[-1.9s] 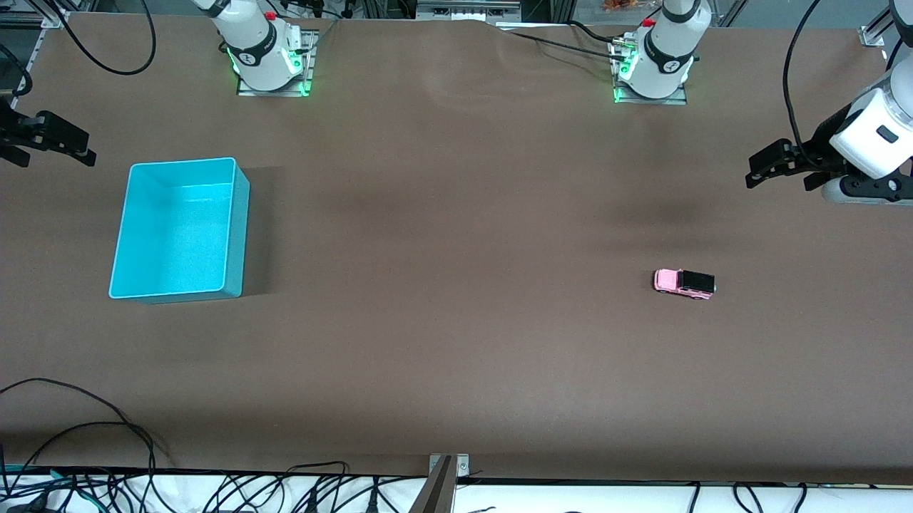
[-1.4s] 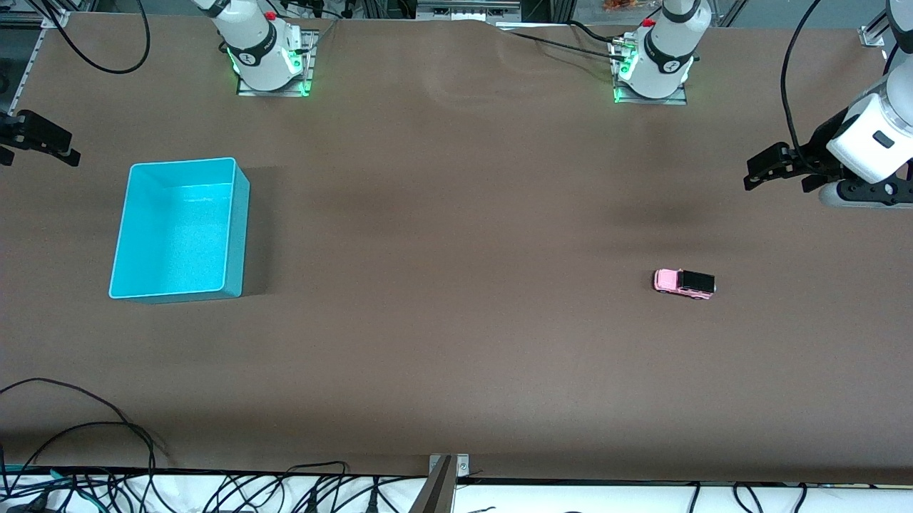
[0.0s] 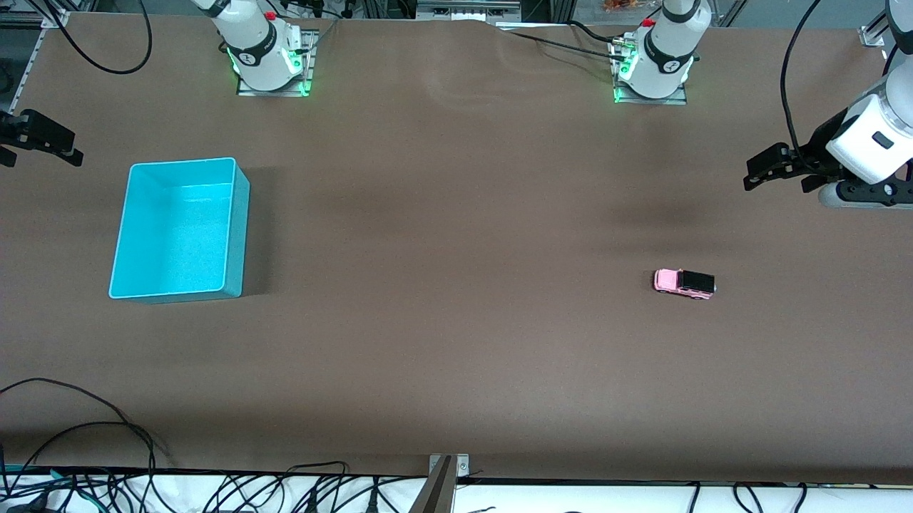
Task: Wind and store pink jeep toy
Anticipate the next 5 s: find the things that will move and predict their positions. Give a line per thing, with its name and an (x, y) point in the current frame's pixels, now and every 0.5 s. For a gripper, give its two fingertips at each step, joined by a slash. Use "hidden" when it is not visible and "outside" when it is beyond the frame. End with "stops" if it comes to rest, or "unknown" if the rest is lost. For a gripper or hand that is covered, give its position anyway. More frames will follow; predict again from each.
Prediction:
robot's left gripper: (748, 184)/(801, 186) (747, 185)/(800, 188) (746, 186)/(799, 188) (745, 187)/(798, 189) (745, 187)/(798, 189) (744, 188)/(797, 190) (743, 193)/(794, 188) (737, 216)/(777, 190) (731, 267)/(749, 226) (726, 301)/(729, 260) (707, 305)/(707, 266)

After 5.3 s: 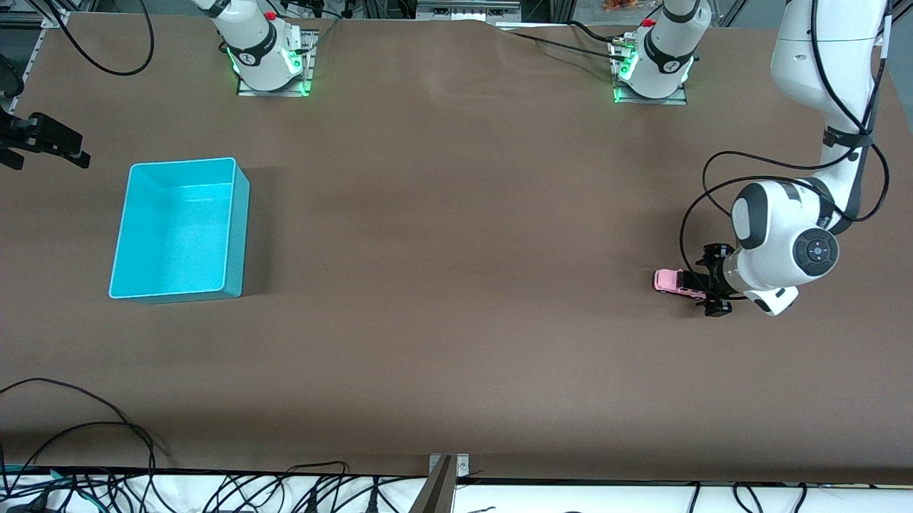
pink toy jeep: (685, 284) (685, 285) (669, 286) (639, 281) (647, 279) (667, 279) (706, 279) (720, 279) (681, 278) (615, 274) (512, 268)
robot's left gripper: (698, 303)/(698, 266) (693, 297)/(690, 274) (685, 296)/(680, 276) (643, 288)/(639, 268) (637, 285)/(633, 266) (671, 287)/(667, 268) (716, 288)/(713, 269) (737, 289)/(733, 268) (762, 290)/(757, 251) (812, 282)/(817, 239) (822, 280)/(853, 249)

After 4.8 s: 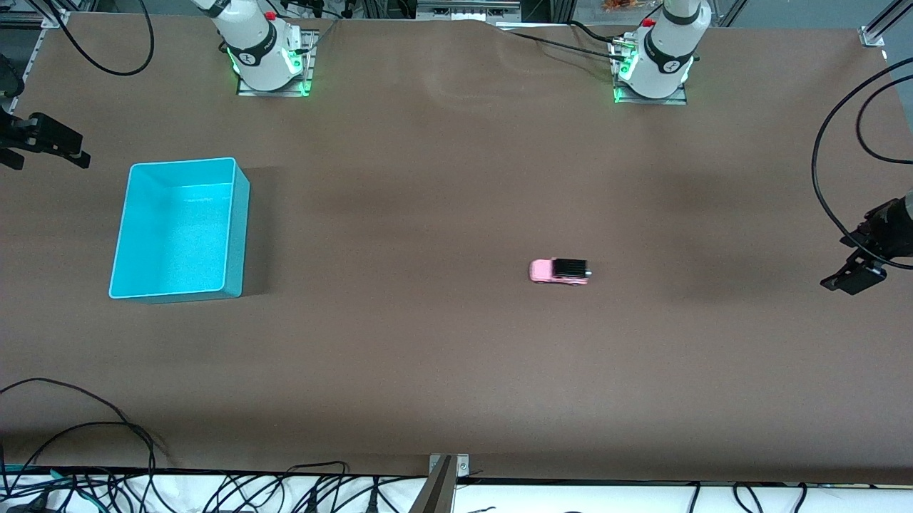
pink toy jeep: (561, 271) (438, 264) (304, 255) (273, 253) stops
robot's left gripper: (825, 284)/(844, 245) (824, 272)/(873, 257) (786, 259)/(837, 252) (786, 255)/(837, 249) (790, 255)/(841, 248) (790, 255)/(841, 248) (790, 255)/(841, 248) (790, 255)/(841, 248) (792, 255)/(842, 248) (793, 255)/(843, 248) (804, 255)/(855, 246)
robot's right gripper: (24, 164)/(85, 162) (24, 164)/(85, 162) (24, 164)/(85, 162) (24, 164)/(85, 162) (24, 164)/(85, 162) (24, 164)/(85, 162) (24, 164)/(85, 162) (24, 164)/(85, 162) (26, 158)/(87, 156) (29, 154)/(91, 151) (61, 179)/(118, 176)

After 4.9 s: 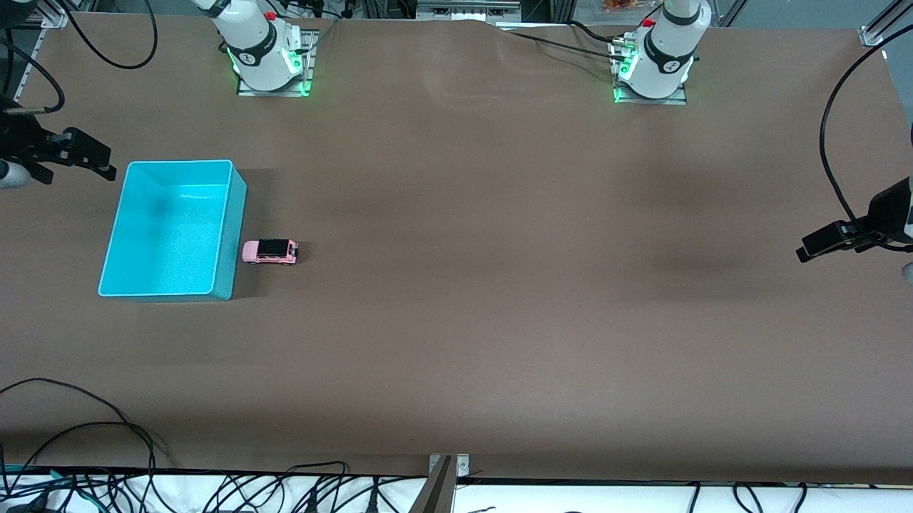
robot's left gripper: (802, 255)/(852, 247) (808, 255)/(858, 246) (822, 255)/(870, 244) (831, 256)/(878, 243) (824, 258)/(870, 246) (767, 256)/(819, 253) (771, 257)/(823, 253) (767, 256)/(819, 253) (754, 255)/(807, 252) (746, 244)/(801, 241) (750, 242)/(804, 238)
robot's right gripper: (54, 179)/(112, 175) (97, 187)/(148, 183) (114, 194)/(162, 191) (156, 192)/(200, 199) (188, 187)/(227, 203) (221, 194)/(249, 219) (252, 213)/(270, 243) (267, 228)/(279, 258) (269, 235)/(278, 267) (273, 238)/(281, 267) (275, 246)/(279, 264)

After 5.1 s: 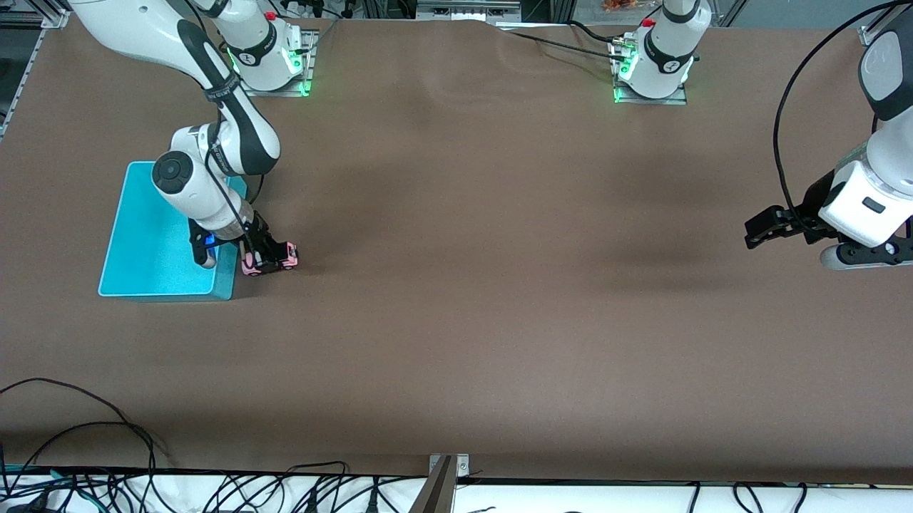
pink toy jeep: (270, 259) (253, 261) (238, 251) (204, 238) (180, 223) (175, 219) (177, 223) (179, 225) (183, 228) (190, 231) (190, 231)
robot's left gripper: (750, 242)/(804, 238) (742, 237)/(796, 235) (737, 235)/(791, 236) (735, 234)/(790, 236) (732, 222)/(785, 226) stops
robot's right gripper: (274, 248)/(278, 266) (257, 249)/(261, 269) (241, 238)/(249, 257) (191, 225)/(208, 240) (157, 204)/(178, 213) (170, 208)/(189, 216) (171, 212)/(190, 220) (171, 213)/(190, 221) (177, 216)/(195, 226) (176, 218)/(205, 233) (144, 211)/(179, 231)

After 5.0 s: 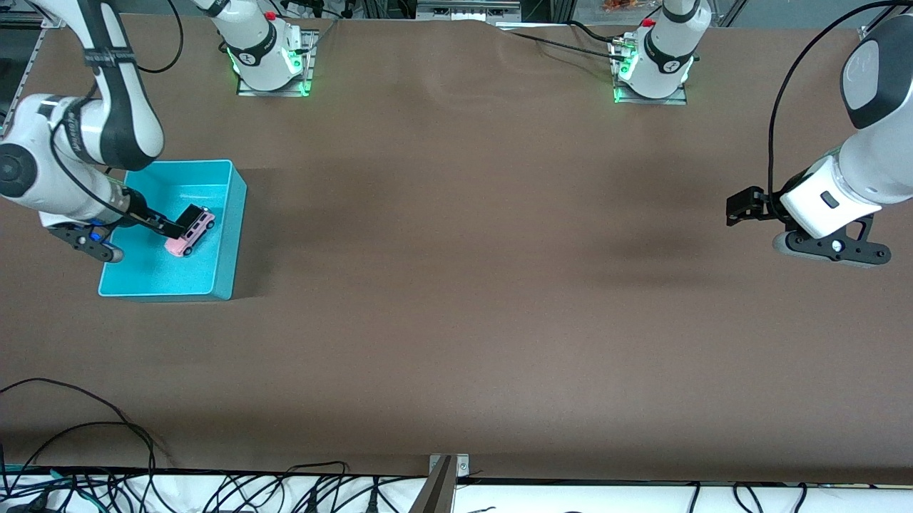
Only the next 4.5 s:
robot's right gripper: (144, 211)/(179, 231) (143, 202)/(176, 225) (114, 183)/(154, 199) (99, 173)/(142, 186) (93, 162)/(140, 170) (108, 160)/(157, 165) (94, 158)/(149, 163) (86, 158)/(142, 163) stops

